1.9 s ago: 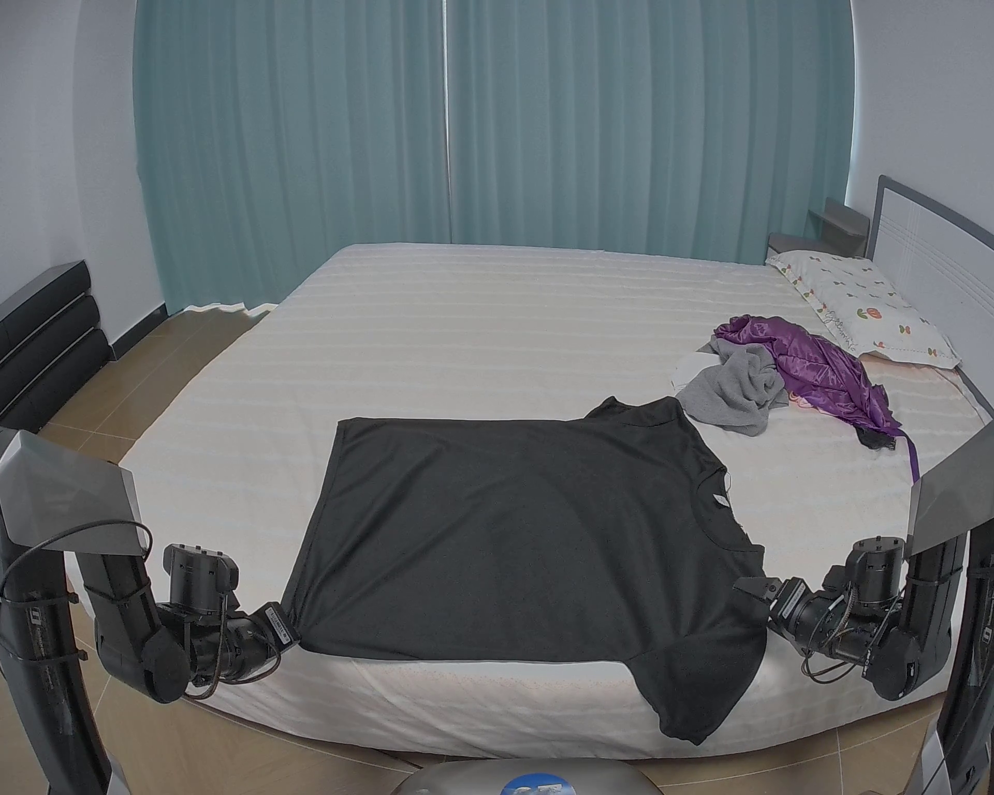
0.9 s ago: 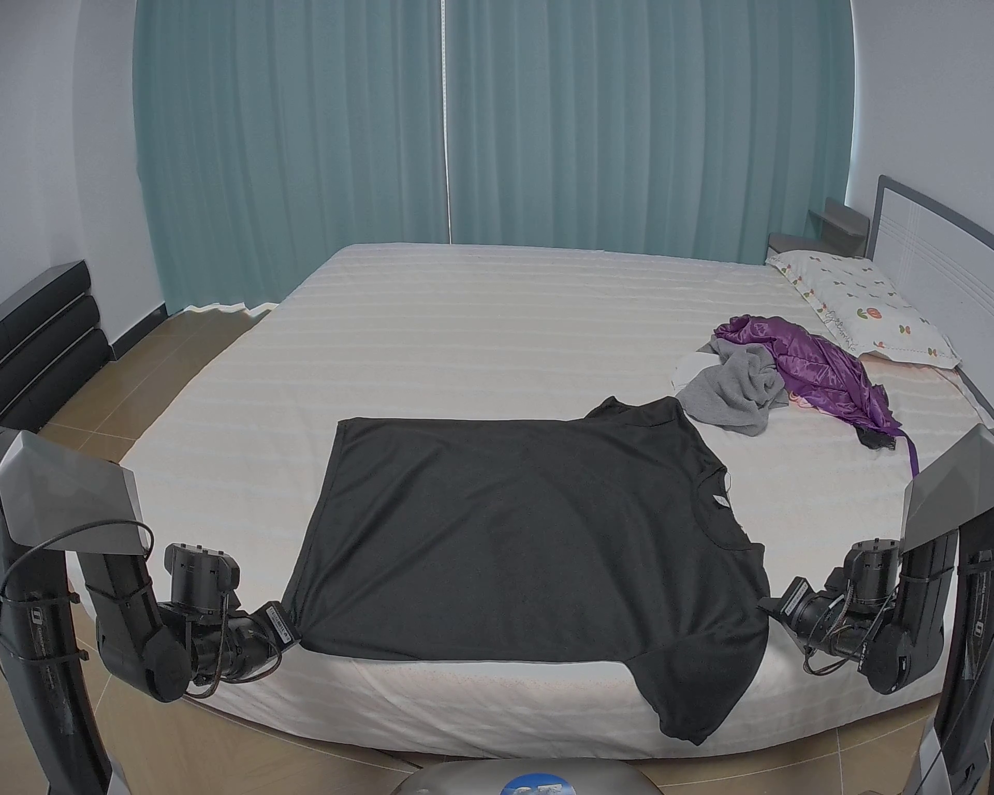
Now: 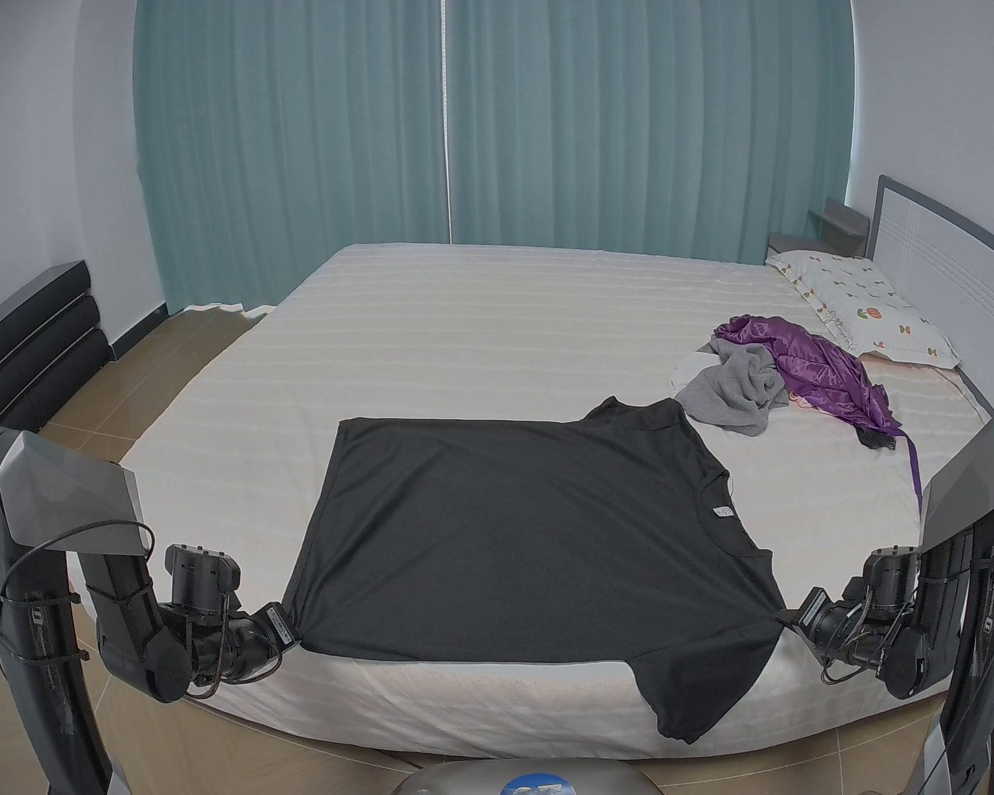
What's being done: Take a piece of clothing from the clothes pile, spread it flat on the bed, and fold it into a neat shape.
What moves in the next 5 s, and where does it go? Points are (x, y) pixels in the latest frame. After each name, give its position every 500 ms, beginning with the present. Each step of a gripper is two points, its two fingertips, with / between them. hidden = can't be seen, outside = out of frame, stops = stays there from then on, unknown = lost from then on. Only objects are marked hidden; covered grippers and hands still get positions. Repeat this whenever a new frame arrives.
black T-shirt: (544, 550) (545, 550) (545, 551) (545, 551) (545, 551) (549, 552) (564, 556) (567, 576) (568, 588) stops
robot's left gripper: (293, 634)/(296, 632) (293, 634)/(296, 632) (292, 635)/(295, 633) (271, 649)/(318, 617) (253, 624)/(300, 586) (248, 615)/(291, 572) (248, 613)/(290, 569) (252, 607)/(292, 562) (254, 592)/(293, 547) (270, 525)/(308, 478) (306, 467)/(343, 422)
robot's right gripper: (781, 616)/(782, 618) (784, 618)/(785, 620) (783, 622)/(785, 624) (766, 604)/(794, 640) (775, 578)/(802, 620) (777, 572)/(803, 614) (777, 571)/(803, 614) (776, 572)/(802, 615) stops

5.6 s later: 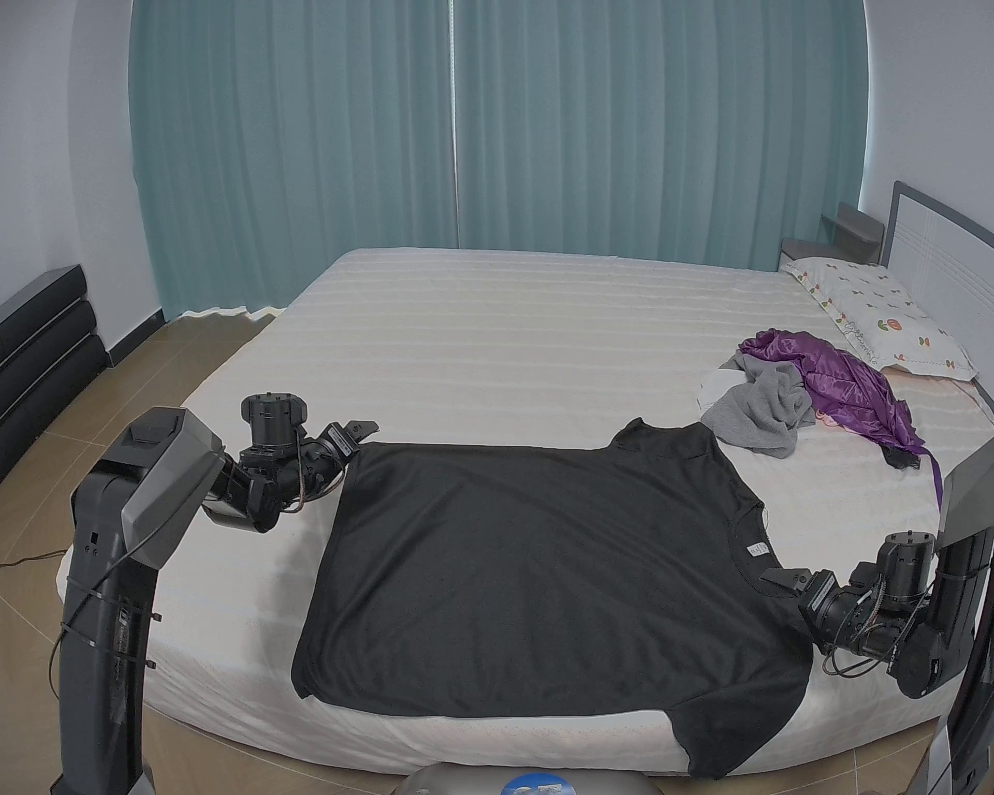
robot's left gripper: (337, 466)/(372, 426) (339, 475)/(377, 440) (353, 456)/(355, 454) (346, 450)/(349, 448) (330, 475)/(365, 442) (313, 503)/(349, 459) (293, 609)/(336, 563) (284, 682)/(337, 656) (294, 678)/(351, 656) (312, 683)/(315, 682) (309, 681)/(312, 680)

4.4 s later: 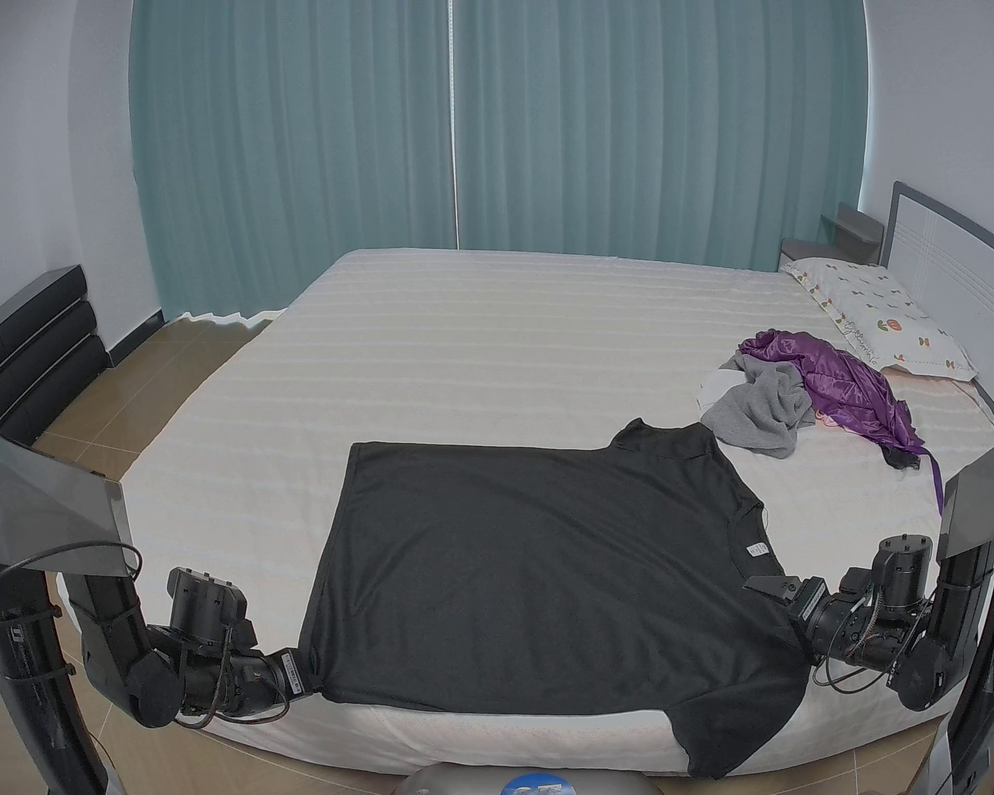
black T-shirt: (568, 587) (568, 587) (568, 585) (568, 584) (568, 584) (567, 583) (565, 580) (563, 575) (562, 575) (562, 568) (561, 562)
robot's left gripper: (315, 681)/(319, 680) (309, 681)/(312, 680) (307, 672)/(310, 670) (307, 665)/(310, 663) stops
robot's right gripper: (749, 585)/(774, 630) (749, 585)/(775, 630) (754, 586)/(782, 628) (770, 606)/(808, 638) (776, 625)/(818, 651) (797, 629)/(799, 630) (795, 586)/(797, 588) (789, 563)/(794, 570) (777, 570)/(806, 606) (766, 623)/(802, 648) (758, 628)/(794, 652)

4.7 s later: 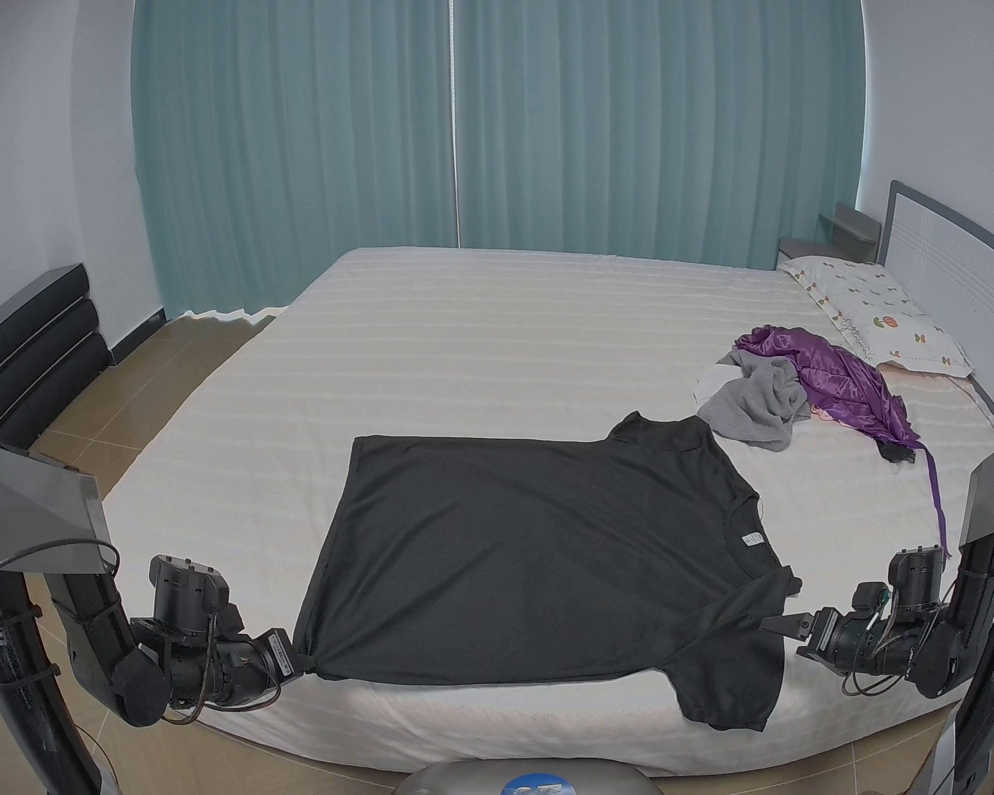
black T-shirt: (562, 564) (560, 560) (559, 557) (559, 557) (560, 558) (563, 560) (564, 565) (564, 576) (563, 590) (561, 606) (561, 608)
robot's left gripper: (309, 662)/(312, 660) (309, 660)/(312, 658) (309, 659)/(312, 657) (309, 659)/(312, 658) (308, 660)/(311, 658) (300, 657)/(303, 656) (298, 661)/(301, 659) (289, 678)/(292, 678) (282, 693)/(285, 693) (276, 720)/(280, 720) (275, 705)/(279, 706)
robot's right gripper: (764, 625)/(800, 650) (751, 632)/(787, 655) (741, 631)/(778, 654) (753, 641)/(773, 653) (770, 649)/(772, 650) (789, 660)/(791, 661) (804, 674)/(806, 674) (812, 686)/(814, 686) (814, 709)/(816, 709) (815, 732)/(818, 731) (822, 719)/(825, 718)

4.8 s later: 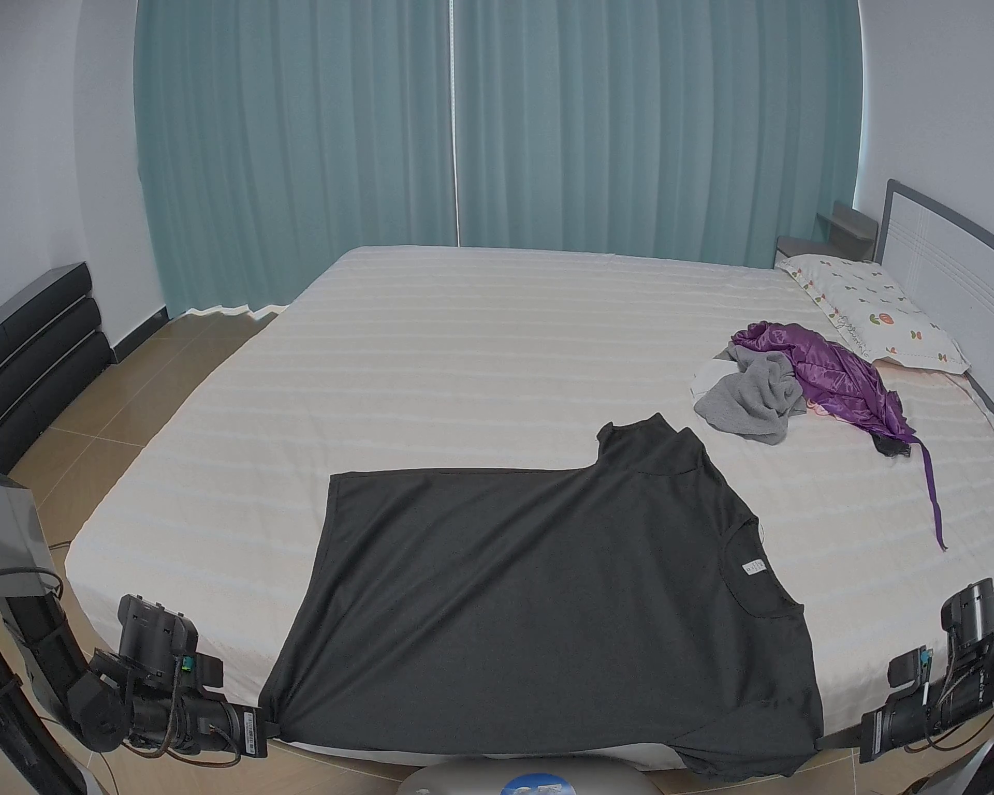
black T-shirt: (561, 615) (561, 598) (562, 580) (561, 570) stops
robot's left gripper: (272, 726)/(276, 727) (275, 638)/(278, 637) (262, 617)/(265, 616) (267, 604)/(270, 603) (282, 582)/(285, 581) (301, 583)/(304, 582) (306, 595)/(324, 586) (279, 592)/(335, 558) (286, 628)/(335, 583) stops
robot's right gripper: (818, 745)/(820, 744) (828, 669)/(830, 668) (830, 644)/(832, 644) (834, 633)/(836, 633) (813, 593)/(815, 594) (785, 582)/(787, 583) (771, 593)/(777, 597) (758, 571)/(792, 608) (726, 582)/(759, 633) (714, 580)/(742, 629) (715, 598)/(744, 645)

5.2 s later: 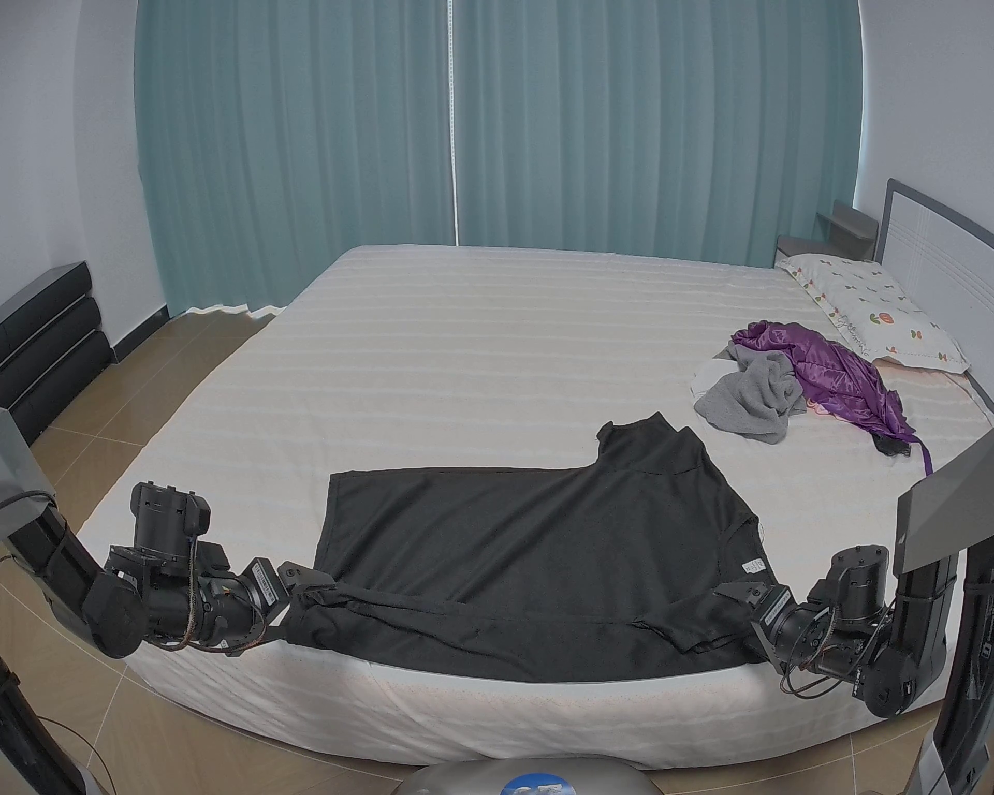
robot's right gripper: (720, 591)/(747, 640) (722, 584)/(749, 633) (716, 596)/(745, 644) (719, 601)/(740, 638) (734, 620)/(735, 623) (742, 607)/(743, 610) (734, 602)/(752, 634) (727, 577)/(752, 628) (739, 547)/(760, 601) (724, 586)/(750, 636) (722, 591)/(749, 641)

